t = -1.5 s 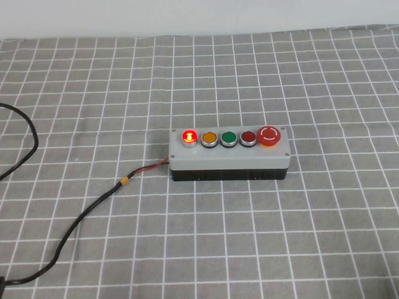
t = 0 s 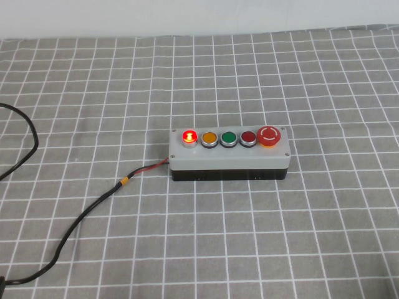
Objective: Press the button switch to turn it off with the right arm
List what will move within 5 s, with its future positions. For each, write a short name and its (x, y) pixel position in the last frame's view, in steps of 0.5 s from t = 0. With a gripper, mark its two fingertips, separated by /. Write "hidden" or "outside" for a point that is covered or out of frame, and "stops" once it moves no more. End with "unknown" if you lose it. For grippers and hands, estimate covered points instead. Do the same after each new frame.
robot's right gripper: outside outside outside outside outside outside outside outside outside (340, 71)/(340, 71) (242, 107)/(242, 107)

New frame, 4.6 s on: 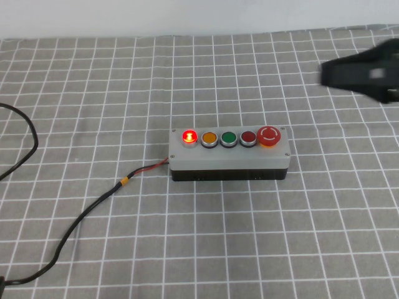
robot's right gripper: (319, 78)/(319, 78) (230, 110)/(230, 110) (192, 111)/(192, 111) (190, 131)/(190, 131) (192, 138)/(192, 138) (208, 46)/(208, 46) outside outside outside outside outside

